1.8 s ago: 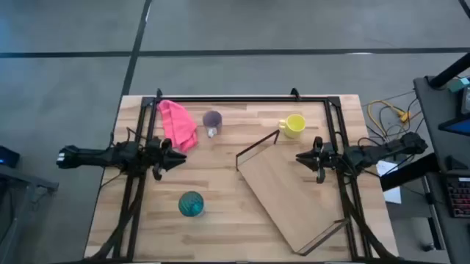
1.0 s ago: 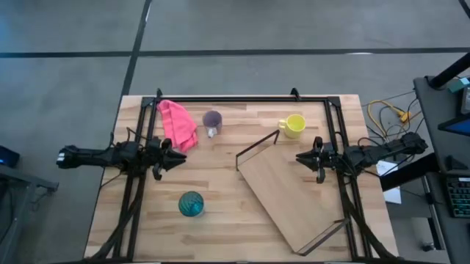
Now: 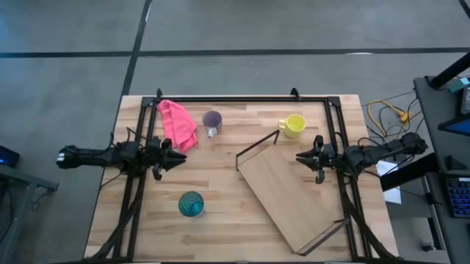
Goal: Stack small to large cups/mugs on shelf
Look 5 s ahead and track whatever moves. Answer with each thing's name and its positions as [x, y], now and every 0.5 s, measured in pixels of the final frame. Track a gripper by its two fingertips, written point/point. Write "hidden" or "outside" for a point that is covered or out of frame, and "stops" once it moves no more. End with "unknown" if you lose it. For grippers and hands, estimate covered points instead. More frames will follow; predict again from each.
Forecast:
robot's left gripper: [186, 158]/[185, 161] [186, 157]/[185, 160] [184, 147]/[183, 149] [181, 142]/[180, 145] [180, 132]/[180, 136] [177, 128]/[177, 132] stops
robot's right gripper: [296, 158]/[296, 156] [298, 153]/[298, 151] [300, 146]/[299, 145] [307, 142]/[306, 139] [310, 148]/[311, 145] [314, 149]/[316, 143] [306, 140]/[308, 134] [296, 131]/[298, 126] [290, 133]/[292, 129] [286, 125]/[288, 121] [288, 127]/[290, 124]

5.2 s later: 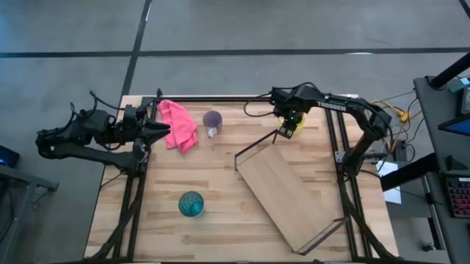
yellow mug: [292, 125] [292, 125] [297, 120] [293, 117] [278, 126] [267, 148] [259, 155] [258, 160] stops
robot's right gripper: [289, 128]/[291, 124] [291, 130]/[292, 127] [295, 128]/[295, 128] [291, 124]/[291, 124] [284, 140]/[284, 140] [276, 154]/[276, 154] [266, 163]/[266, 163] [264, 169]/[263, 169] [264, 169]/[264, 168] [265, 169]/[265, 167] [265, 162]/[265, 160]

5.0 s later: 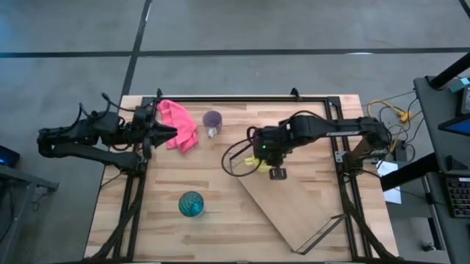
robot's left gripper: [183, 131]/[183, 134] [192, 139]/[193, 142] [205, 126]/[206, 130] [215, 113]/[217, 115] [223, 112]/[226, 114] [219, 115]/[222, 117] [219, 118]/[222, 120] [223, 120]/[226, 121] [224, 124]/[225, 124] [219, 127]/[219, 128] [218, 132]/[219, 133]
robot's right gripper: [265, 162]/[265, 160] [269, 148]/[269, 145] [275, 135]/[276, 128] [282, 118]/[285, 113] [282, 120]/[286, 115] [283, 122]/[286, 117] stops

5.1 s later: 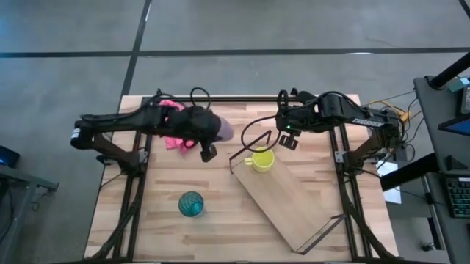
purple mug: [220, 130] [250, 152] [272, 169] [277, 180] [275, 188] stops
robot's left gripper: [222, 134]/[222, 135] [246, 160]/[246, 161] [268, 176]/[268, 176] [277, 185]/[277, 185] [276, 195]/[276, 196] [275, 197]/[275, 197] [275, 197]/[275, 197] [274, 197]/[274, 197] [277, 197]/[277, 197] stops
robot's right gripper: [285, 123]/[287, 118] [286, 122]/[288, 118] [292, 119]/[294, 115] [299, 116]/[302, 111] [301, 117]/[303, 113] [303, 122]/[305, 117] [311, 151]/[313, 148] [299, 181]/[300, 179] [293, 196]/[294, 194] [288, 194]/[288, 193] [287, 193]/[287, 193]

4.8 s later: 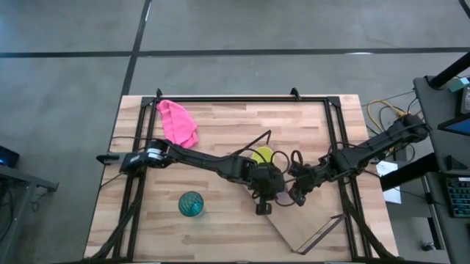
robot's left gripper: [279, 196]/[279, 197] [280, 195]/[280, 196] [282, 193]/[282, 197] [281, 194]/[281, 199] [282, 195]/[282, 199] [284, 196]/[284, 200] [286, 201]/[285, 205] [289, 202]/[289, 206] [281, 211]/[281, 212] [280, 214]/[280, 214] [272, 217]/[272, 217]
robot's right gripper: [288, 192]/[288, 192] [286, 193]/[286, 193] [286, 193]/[286, 193] [286, 193]/[286, 193] [292, 189]/[292, 189] [294, 183]/[294, 183] [294, 182]/[294, 182] [295, 179]/[295, 179] [290, 176]/[290, 176] [283, 180]/[283, 180] [281, 186]/[281, 186]

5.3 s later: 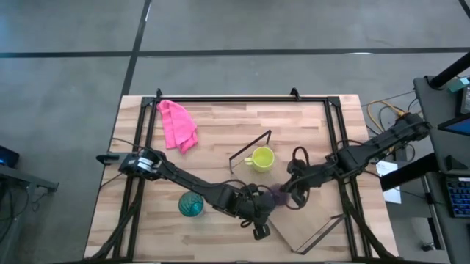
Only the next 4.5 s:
robot's left gripper: [270, 214]/[270, 214] [271, 205]/[271, 205] [272, 199]/[272, 199] [274, 199]/[274, 200] [269, 210]/[269, 210] [243, 210]/[243, 214] [220, 209]/[223, 213] [208, 208]/[212, 212] [202, 206]/[206, 210] [199, 207]/[203, 210]
robot's right gripper: [280, 190]/[280, 190] [278, 193]/[278, 193] [281, 192]/[281, 192] [281, 191]/[281, 191] [288, 186]/[288, 186] [289, 189]/[289, 189] [297, 187]/[298, 185] [300, 186]/[300, 183] stops

